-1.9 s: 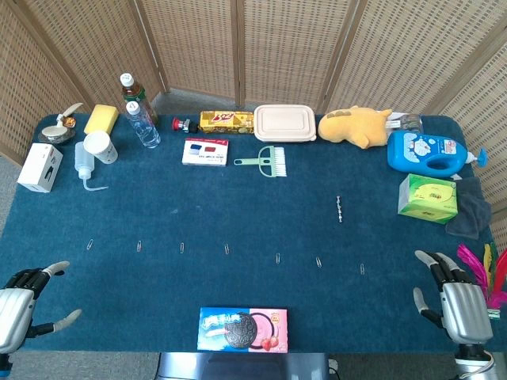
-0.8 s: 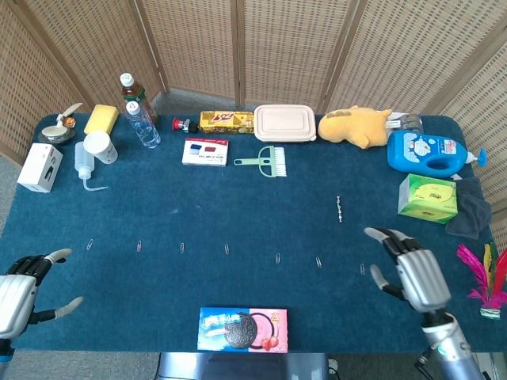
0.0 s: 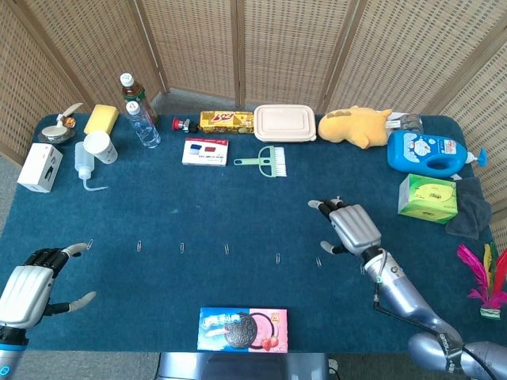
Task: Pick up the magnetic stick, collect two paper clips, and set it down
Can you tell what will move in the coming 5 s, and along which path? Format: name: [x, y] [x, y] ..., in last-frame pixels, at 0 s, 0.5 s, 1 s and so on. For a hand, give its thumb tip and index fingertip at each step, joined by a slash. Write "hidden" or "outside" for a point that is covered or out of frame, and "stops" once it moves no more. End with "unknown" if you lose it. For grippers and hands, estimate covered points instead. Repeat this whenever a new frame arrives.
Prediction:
right robot hand: [322, 243]/[309, 203] [327, 233]/[318, 206] [328, 235]/[318, 211] [334, 230]/[325, 212] [340, 225]/[332, 213] [345, 222]/[338, 213] [345, 221]/[337, 213] [346, 219]/[337, 211] [351, 215]/[343, 206] [351, 216]/[343, 208] [354, 215]/[347, 205]

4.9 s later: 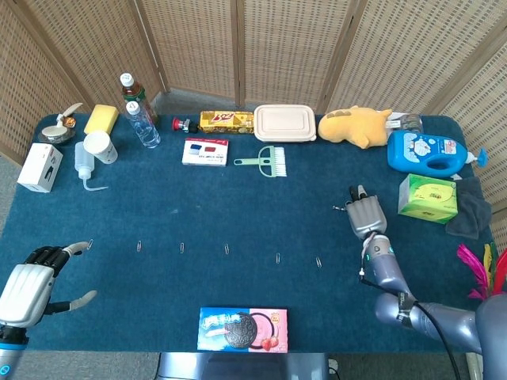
right robot hand: [354, 215]/[347, 207] [352, 215]/[347, 201] [338, 210]/[332, 179] [343, 210]/[343, 196] [342, 211]/[344, 202] [347, 211]/[347, 203] [352, 211]/[352, 205] stops

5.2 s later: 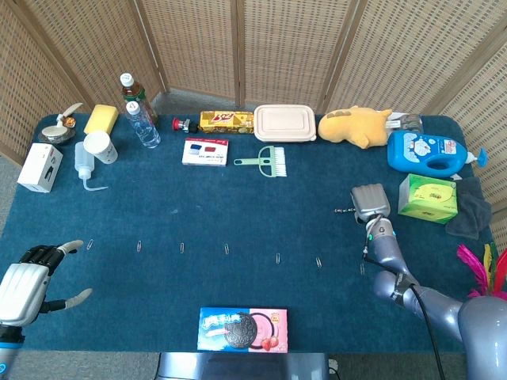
silver beaded magnetic stick: [348, 211] [345, 211] [342, 206] [339, 210] [351, 236] [356, 261] [360, 266] [366, 264] [360, 264] [329, 264] [317, 262]
metal paper clip: [362, 269] [362, 269] [362, 269] [362, 269] [362, 269] [362, 269] [362, 269] [362, 269] [356, 268] [324, 268] [313, 267]
right robot hand: [355, 212]/[356, 207] [353, 212]/[354, 207] [350, 207]/[351, 202] [348, 211]/[348, 205] [360, 238]/[359, 231] [364, 262]/[361, 255] [368, 267]/[365, 260] [373, 265]/[370, 259] [367, 264]/[364, 258] [336, 264]/[332, 257] [323, 262]/[319, 256]

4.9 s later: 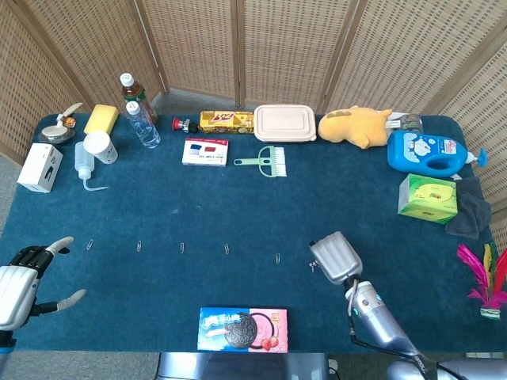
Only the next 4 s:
silver beaded magnetic stick: [316, 263] [320, 261] [326, 257] [329, 237] [325, 210] [321, 195] [319, 186] stops
metal paper clip: [312, 268] [316, 267] [321, 263] [322, 243] [317, 217] [318, 206] [321, 198] stops
metal paper clip: hidden [319, 264] [322, 261] [323, 242] [317, 216] [317, 205] [321, 197] stops
left robot hand: [85, 291]/[73, 238] [86, 290]/[74, 237] [88, 290]/[76, 236] [89, 291]/[76, 236] [86, 293]/[74, 238] [84, 294]/[70, 240] [84, 294]/[71, 240] [83, 293]/[70, 240] [74, 308]/[60, 258]
right robot hand: [322, 263]/[318, 256] [326, 261]/[322, 255] [331, 257]/[327, 251] [336, 238]/[332, 231] [334, 212]/[331, 204] [329, 194]/[324, 180] [329, 191]/[320, 159] [349, 210]/[340, 173] [391, 254]/[385, 220]

